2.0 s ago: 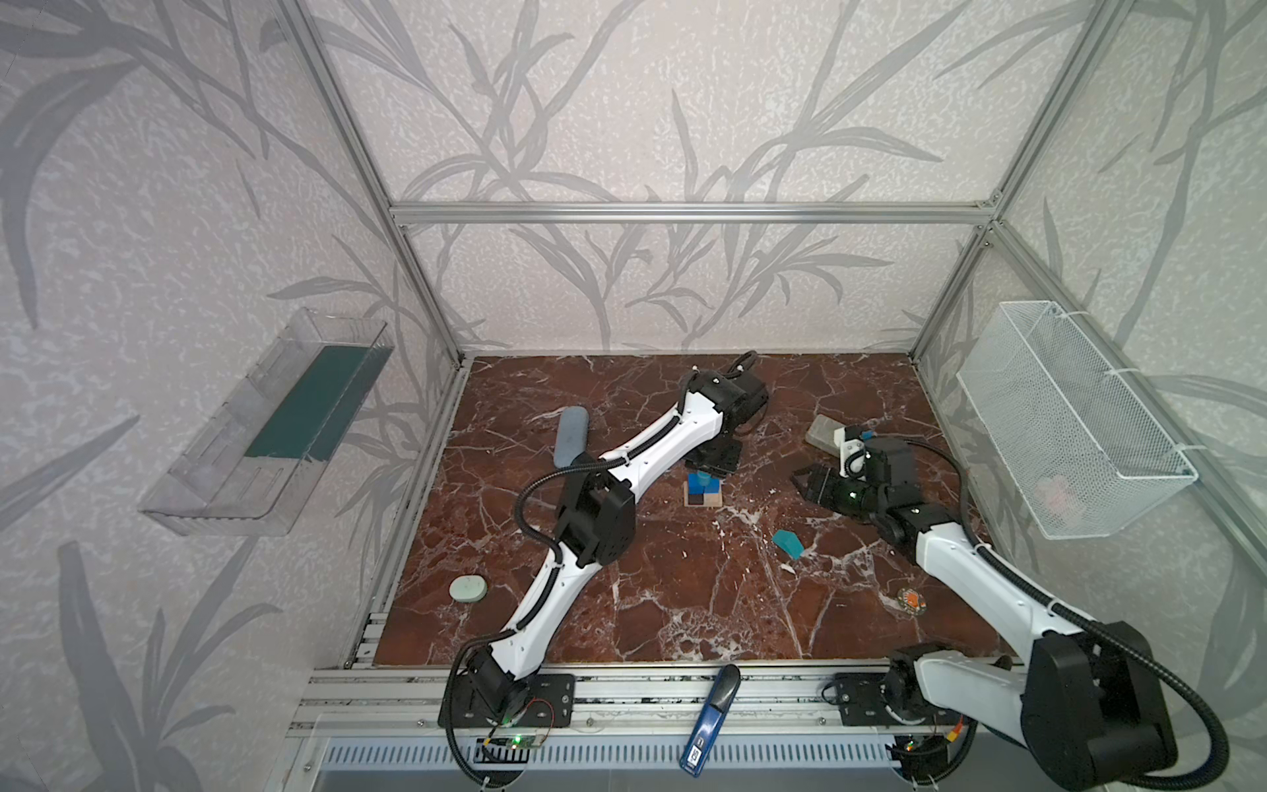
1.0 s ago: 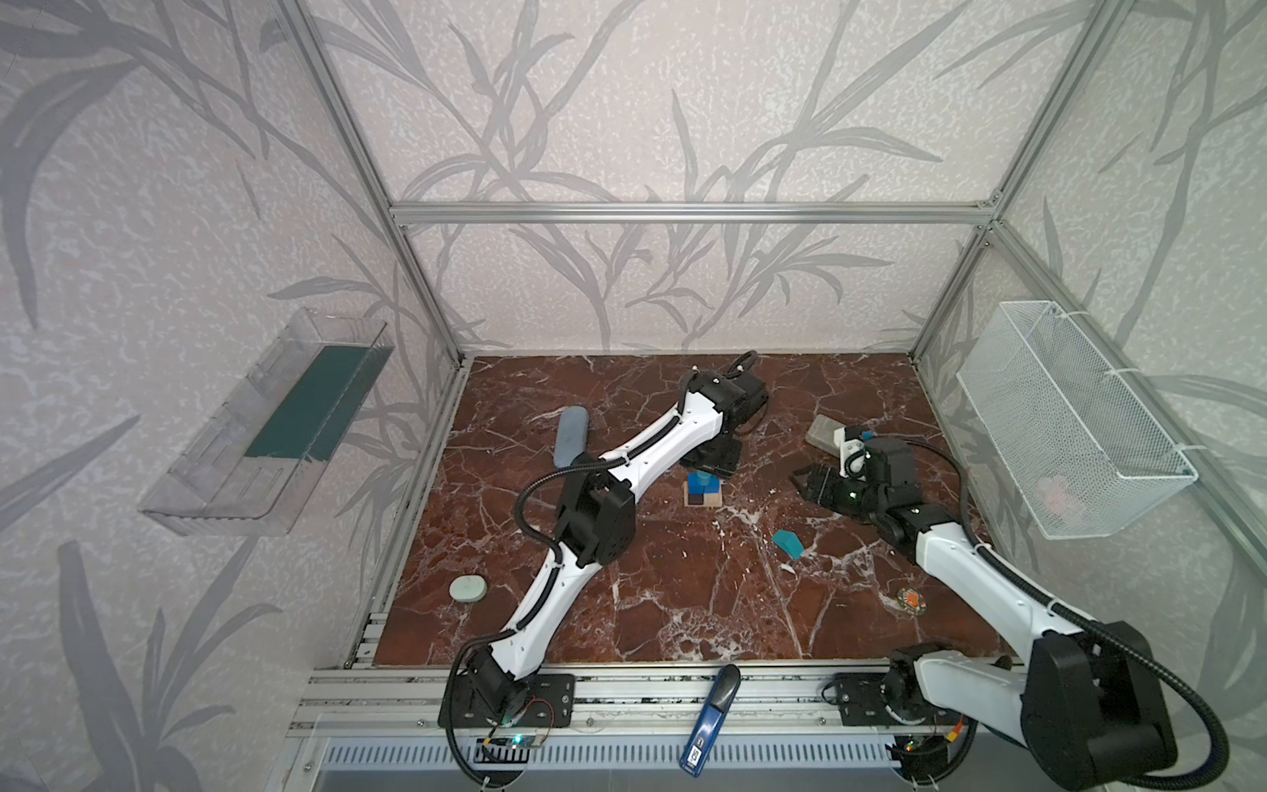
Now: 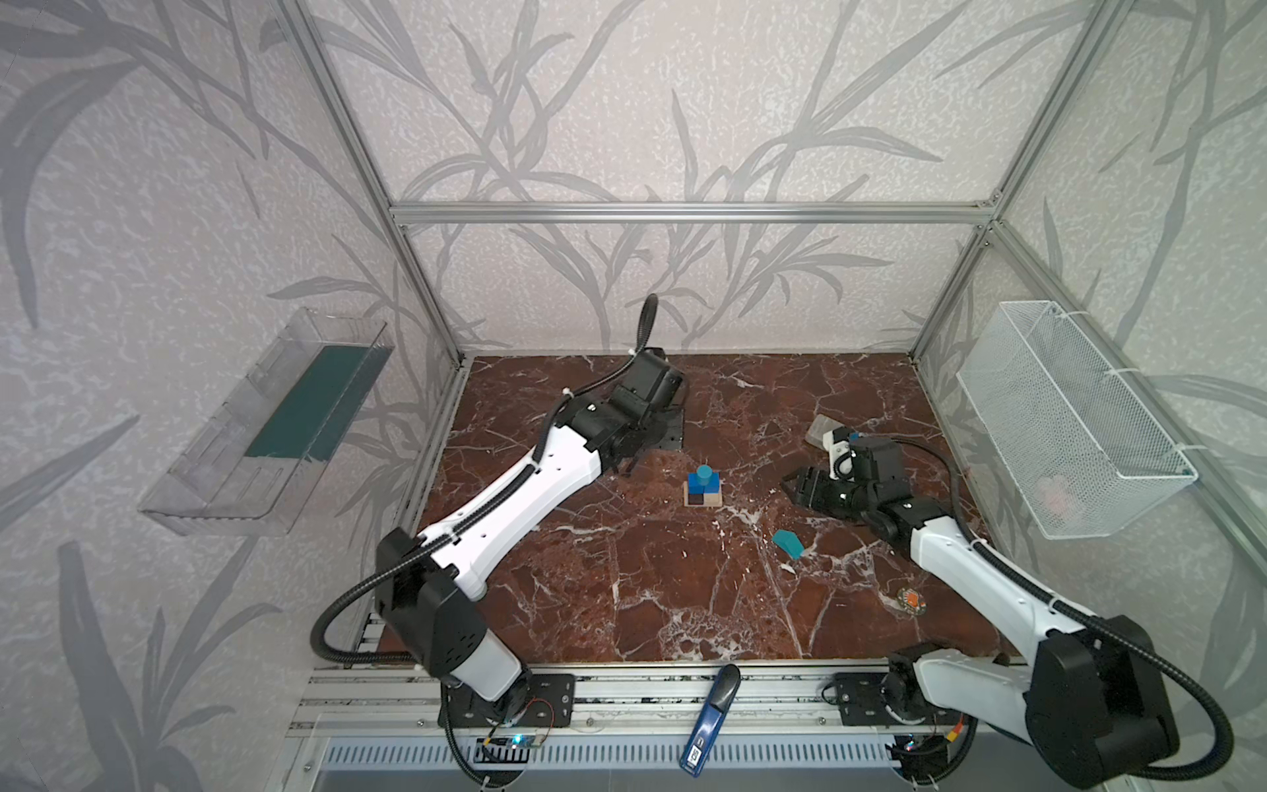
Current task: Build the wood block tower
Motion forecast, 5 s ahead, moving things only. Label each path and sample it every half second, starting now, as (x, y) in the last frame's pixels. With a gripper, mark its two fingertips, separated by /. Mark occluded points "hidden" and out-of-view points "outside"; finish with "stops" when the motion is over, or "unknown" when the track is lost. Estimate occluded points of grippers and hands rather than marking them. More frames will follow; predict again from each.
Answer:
robot's left gripper: (653, 422)/(680, 424) (621, 457)/(646, 455) (610, 449)/(634, 445) stops
robot's right gripper: (781, 482)/(805, 491) (782, 493)/(787, 494) (770, 526)/(770, 526) (774, 550)/(774, 550) (774, 560)/(774, 560) (782, 557)/(782, 557) (786, 552)/(786, 552) (792, 549)/(792, 549) (801, 545)/(801, 545) (799, 532)/(799, 532) (800, 518)/(822, 522)

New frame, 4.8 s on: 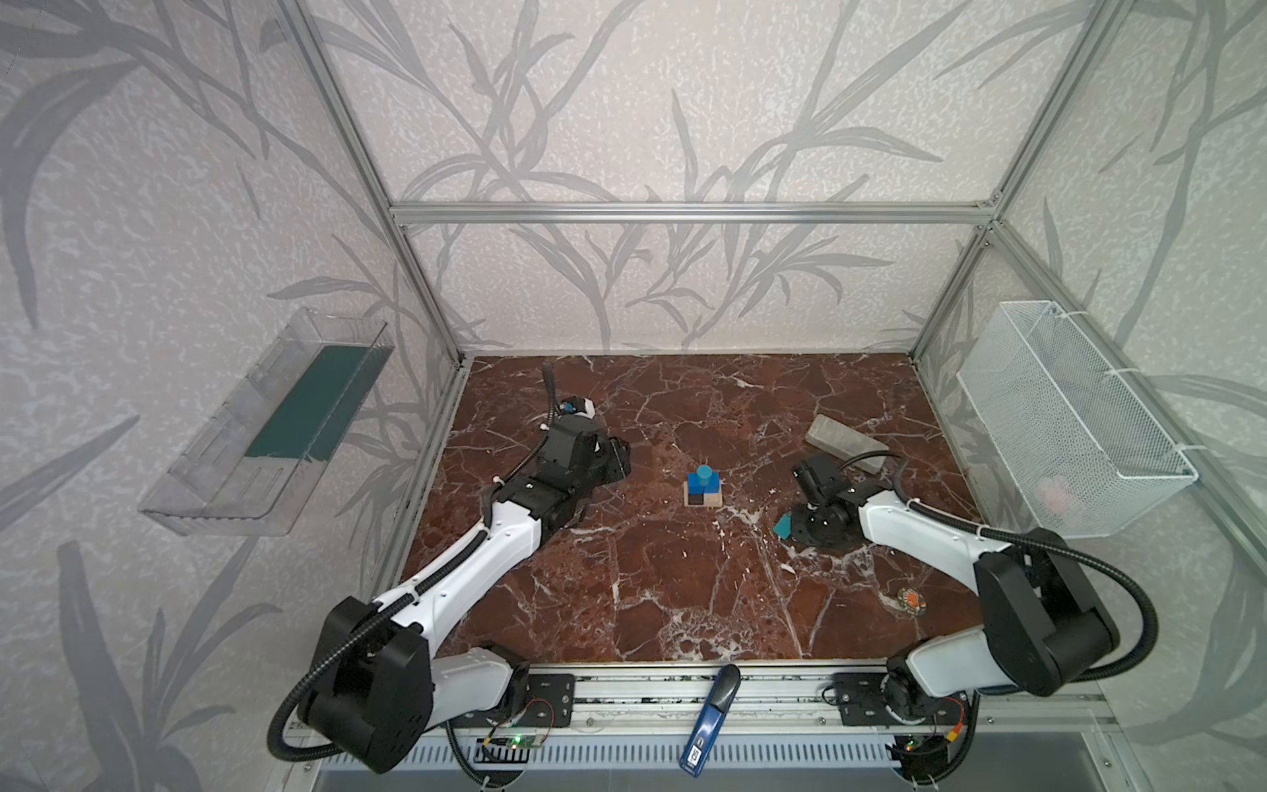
robot's right gripper: (803, 532)/(812, 534) (795, 514)/(821, 521) (774, 520)/(807, 528) stops

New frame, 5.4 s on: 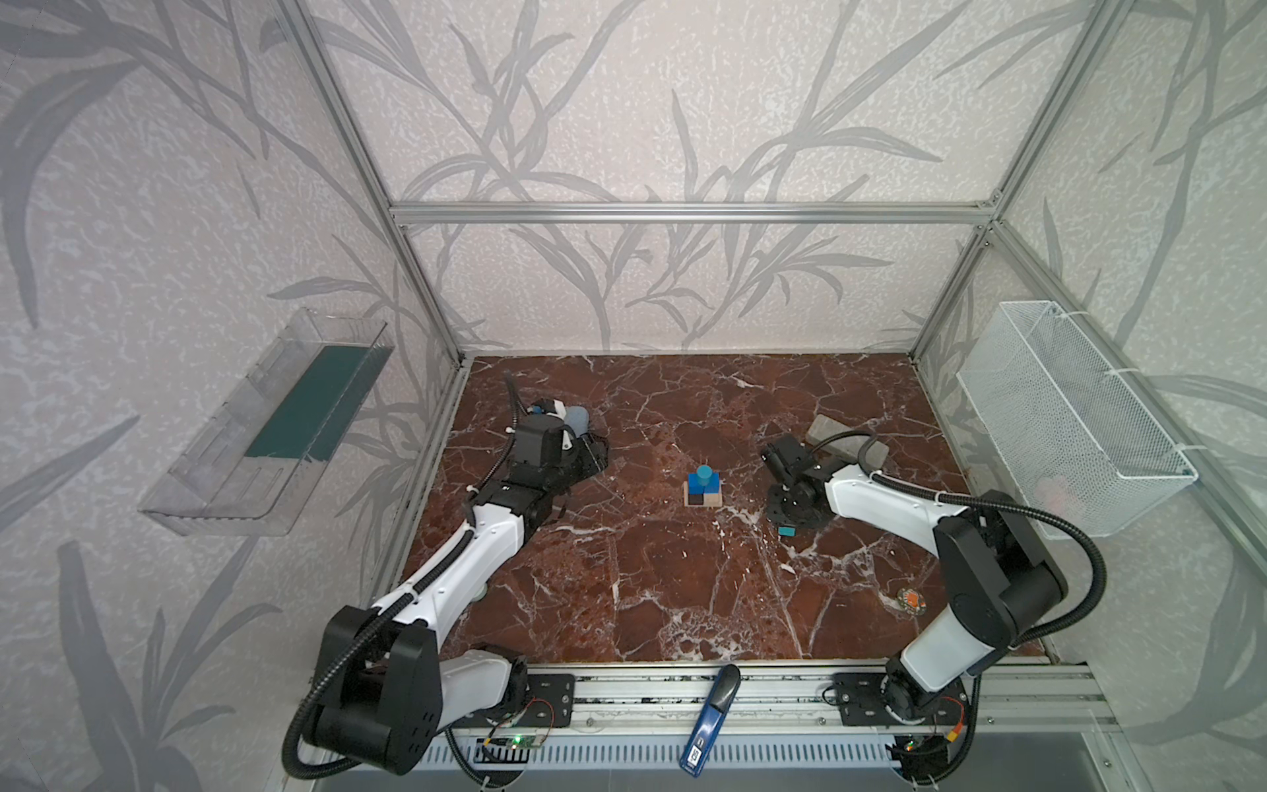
teal house-shaped block: (788, 523) (764, 472) (734, 430) (711, 426) (702, 451) (699, 462) stops
robot's right gripper: (780, 514)/(793, 516) (754, 459)/(767, 456) (720, 426)/(730, 418) (695, 423)/(701, 412) (691, 453)/(694, 441) (694, 470)/(695, 458) stops

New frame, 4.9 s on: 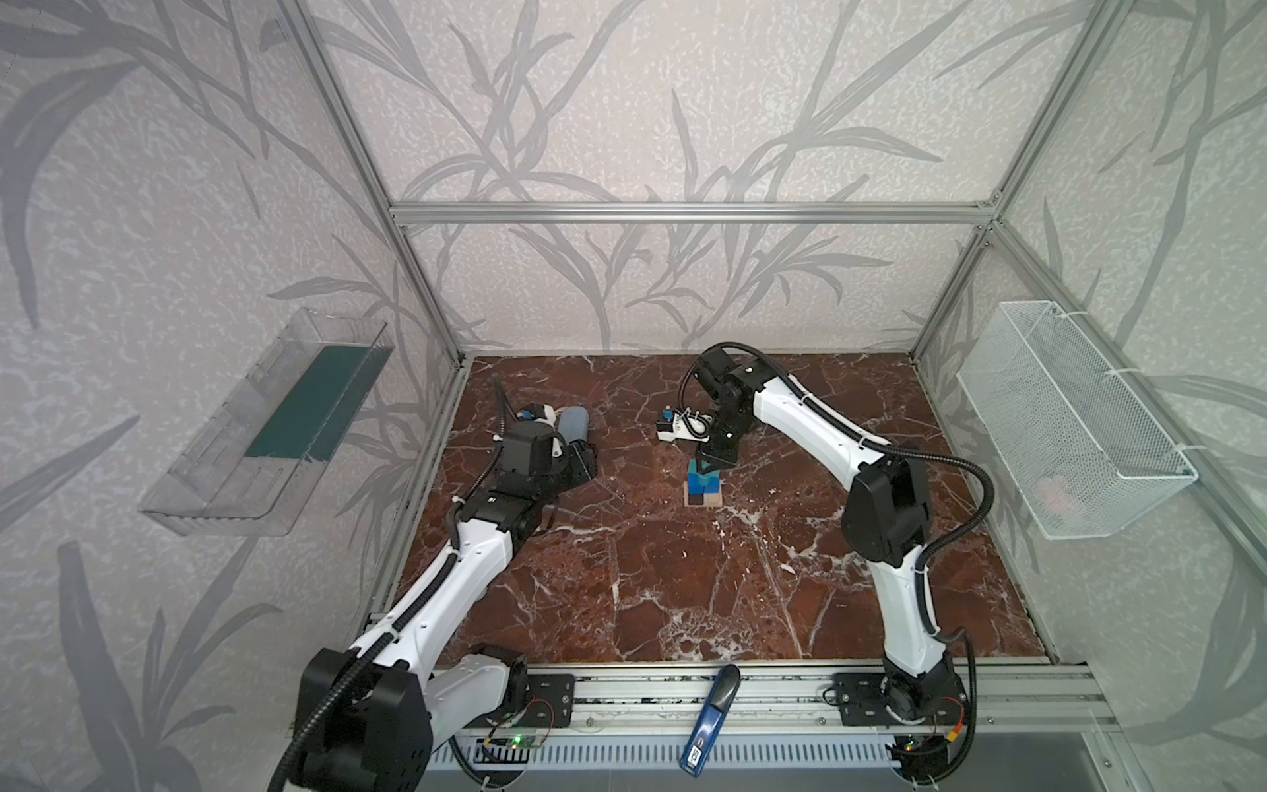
robot's right gripper: (699, 470)/(701, 458) (700, 470)/(702, 459) (699, 469)/(701, 458) (699, 469)/(701, 458) (700, 471)/(701, 459) (699, 473)/(702, 458) (699, 476)/(703, 455) (698, 478)/(704, 447) (699, 466)/(707, 431) (703, 444)/(714, 413) (720, 424)/(720, 423)

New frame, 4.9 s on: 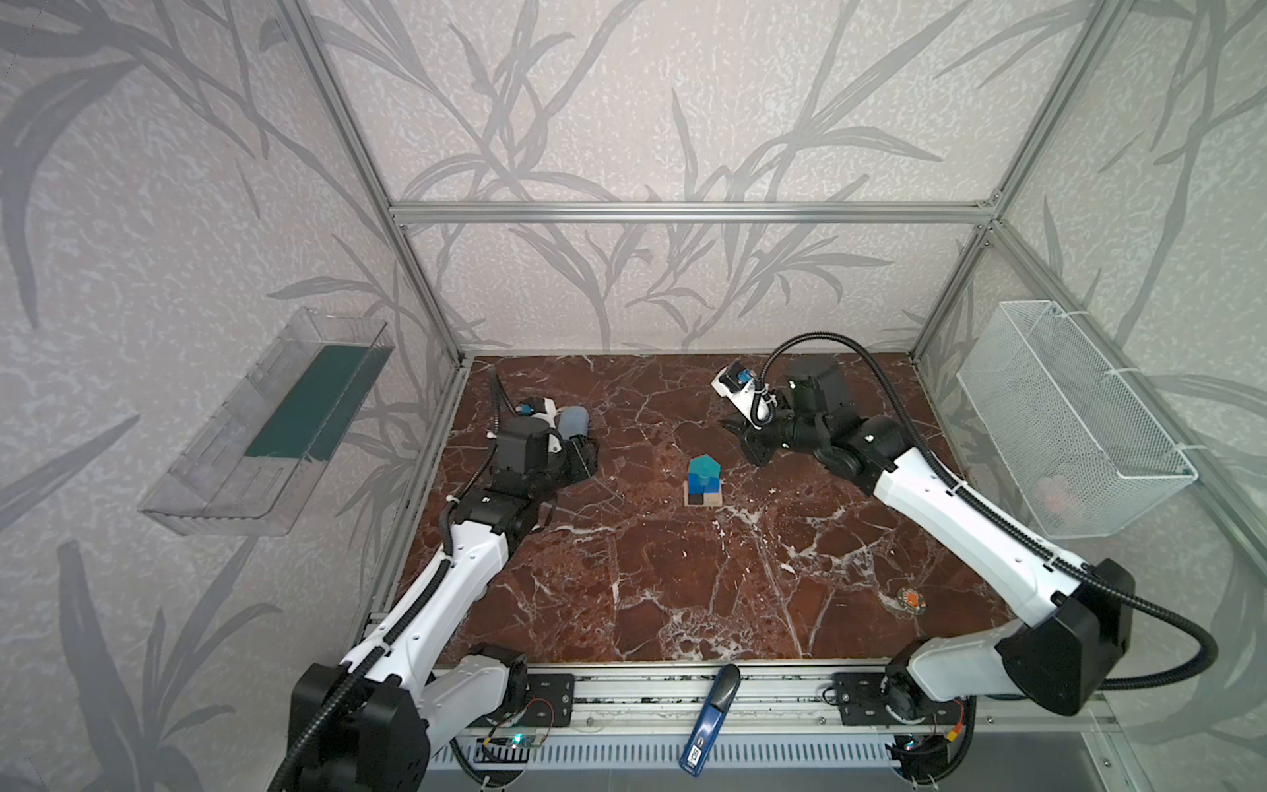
robot's left gripper: (576, 451)/(597, 443) (611, 440)/(615, 438) (670, 419)/(670, 419) (690, 431)/(690, 431) (702, 438)/(702, 438) stops
robot's right gripper: (720, 422)/(721, 421) (726, 468)/(726, 468) (724, 495)/(724, 495) (719, 497)/(719, 497) (719, 497)/(719, 497) (715, 496)/(715, 496) stops

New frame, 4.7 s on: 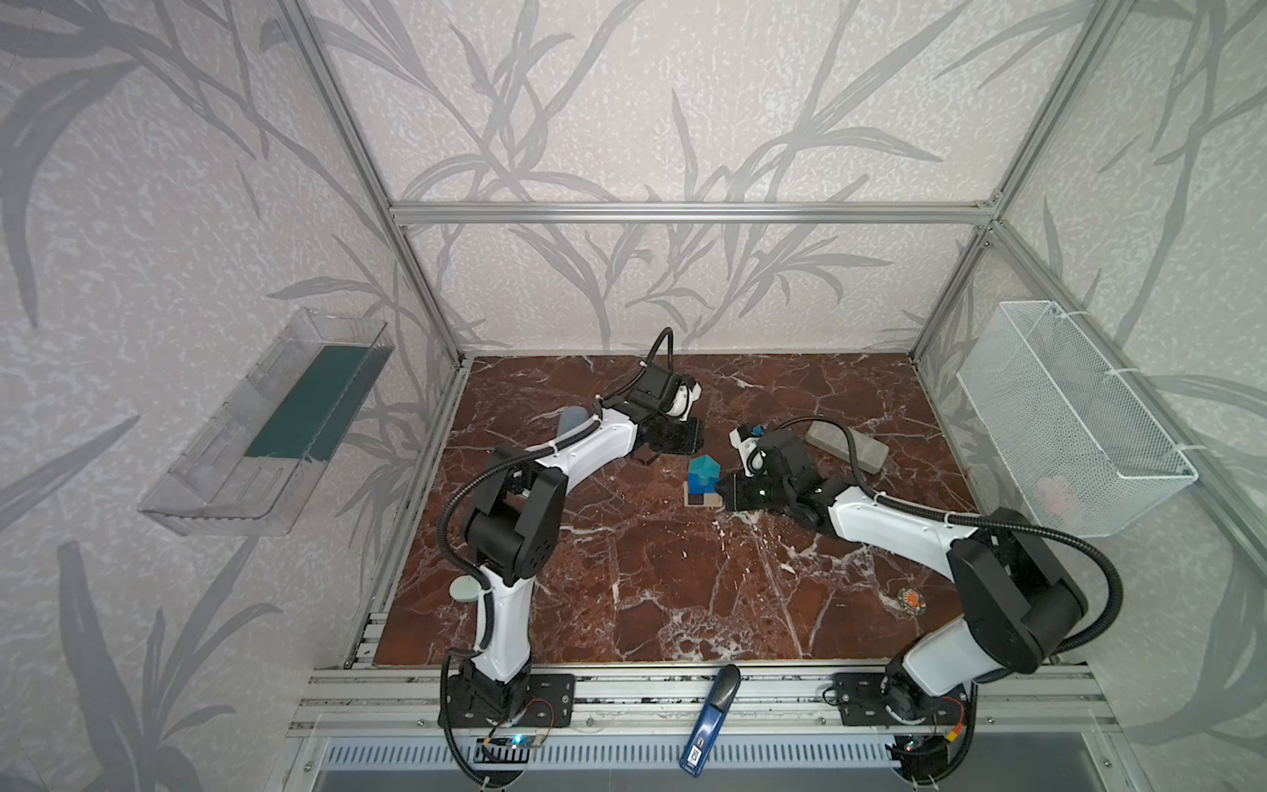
robot's left gripper: (705, 444)/(705, 444) (704, 445)/(704, 445) (703, 447)/(704, 447) (703, 447)/(703, 447) (703, 447)/(703, 447) (702, 447)/(702, 447) (701, 447)/(701, 447) (698, 439)/(698, 439) (681, 434)/(682, 434) (655, 427)/(655, 427) (543, 440)/(598, 434)
robot's right gripper: (716, 486)/(716, 486) (716, 485)/(716, 485) (714, 480)/(714, 480) (716, 480)/(716, 480) (715, 478)/(715, 478) (714, 479)/(714, 479) (714, 480)/(714, 480) (718, 484)/(718, 484) (729, 484)/(729, 484) (758, 484)/(758, 484) (795, 472)/(839, 474)

